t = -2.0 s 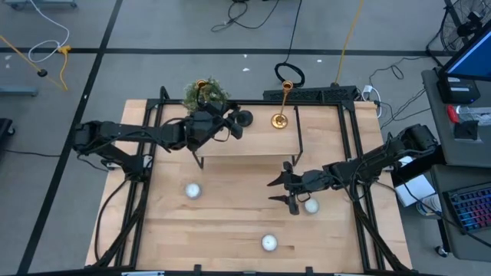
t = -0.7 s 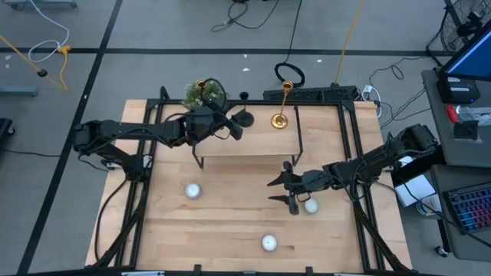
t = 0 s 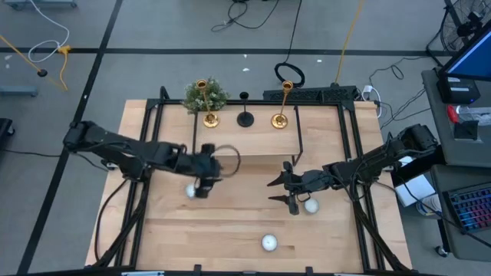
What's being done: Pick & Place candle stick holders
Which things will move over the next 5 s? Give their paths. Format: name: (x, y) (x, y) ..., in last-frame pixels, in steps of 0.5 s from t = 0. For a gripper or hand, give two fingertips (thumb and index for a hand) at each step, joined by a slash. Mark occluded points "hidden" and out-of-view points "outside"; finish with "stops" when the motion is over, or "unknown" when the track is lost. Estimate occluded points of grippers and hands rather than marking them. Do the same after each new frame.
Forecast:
white candle in bluish holder: (193, 191) (193, 191) (193, 190) (193, 190) (194, 189) (198, 194) (204, 195) (209, 181) (218, 165) (221, 155) (220, 153)
wooden shelf with black frame: (247, 133) (247, 133) (247, 133) (247, 133) (247, 133) (249, 135) (255, 139) stops
gold candlestick holder: (207, 105) (207, 105) (207, 105) (207, 105) (207, 105) (209, 107) (213, 115) stops
robot's left gripper: (223, 169)/(222, 179) (194, 181)/(194, 190) (192, 180)/(192, 188) (191, 179)/(191, 185) (192, 178)/(192, 179) (196, 186)/(196, 186) (205, 187)/(205, 187) (208, 174)/(208, 174) (220, 150)/(220, 150) (220, 146)/(220, 147) (218, 144)/(218, 145)

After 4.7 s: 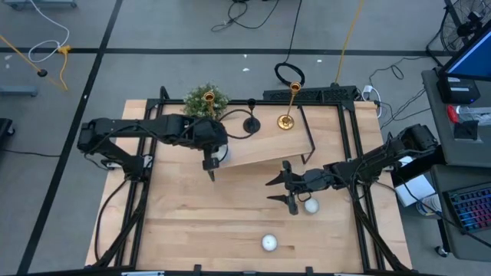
white candle in pinkish holder: (269, 242) (269, 242) (269, 242) (269, 242) (269, 242) (269, 242) (271, 242) (274, 241) (273, 237) (268, 226) (255, 179)
robot's left gripper: (220, 145)/(220, 145) (218, 144)/(218, 145) (220, 149)/(220, 150) (219, 157)/(218, 163) (204, 172)/(203, 177) (211, 192)/(210, 197) (210, 193)/(210, 198) (212, 194)/(211, 199) (212, 194)/(211, 199) (212, 194)/(211, 199) (213, 188)/(213, 193)
robot's right gripper: (267, 197)/(266, 185) (267, 197)/(266, 185) (266, 200)/(264, 188) (265, 212)/(262, 200) (276, 212)/(274, 201) (273, 227)/(270, 216) (272, 238)/(269, 229) (270, 235)/(268, 228) (268, 229)/(268, 229) (264, 218)/(264, 218) (253, 169)/(253, 169)

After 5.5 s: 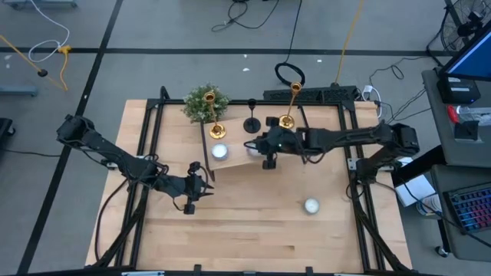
white candle in greenish holder: (311, 206) (311, 206) (311, 206) (311, 206) (311, 207) (311, 207) (311, 208) (310, 206) (287, 195) (285, 155) (288, 148)
robot's right gripper: (254, 140)/(254, 140) (255, 140)/(255, 138) (254, 140)/(255, 131) (283, 163)/(284, 153) (312, 191)/(314, 183) (314, 201)/(315, 194) (312, 202)/(313, 195) (310, 198)/(310, 197) (287, 187)/(287, 187) (283, 146)/(283, 146) (292, 134)/(292, 134)

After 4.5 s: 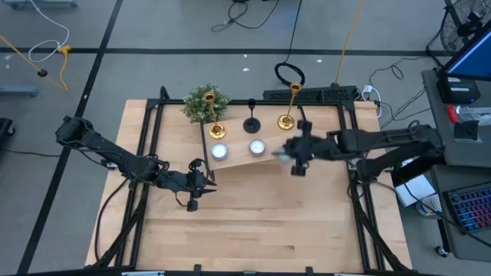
white candle in greenish holder: (285, 155) (288, 148) (291, 143) stops
robot's left gripper: (216, 185)/(216, 190) (216, 185)/(216, 190) (216, 185)/(216, 190) (216, 185)/(216, 190) (217, 183)/(217, 188) (197, 161)/(197, 166) (190, 158)/(190, 163) (187, 156)/(187, 161) (178, 151)/(178, 156) (177, 151)/(177, 156) (187, 165)/(186, 170)
robot's right gripper: (283, 146)/(283, 146) (292, 134)/(292, 134) (292, 134)/(292, 134) (290, 136)/(291, 131) (291, 134)/(293, 128) (300, 147)/(300, 143) (306, 153)/(306, 150) (310, 160)/(310, 157) stops

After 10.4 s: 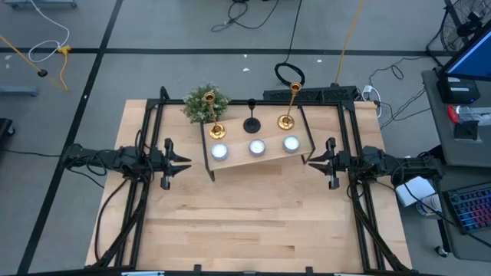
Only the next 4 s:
hand on the left: outside outside outside outside outside outside outside (108, 77)/(112, 81) (119, 94)/(122, 98)
hand on the right: outside outside outside outside (17, 164)/(22, 162) (41, 139)/(47, 138) (83, 98)/(87, 97) (124, 57)/(128, 57) (141, 82)/(145, 84)

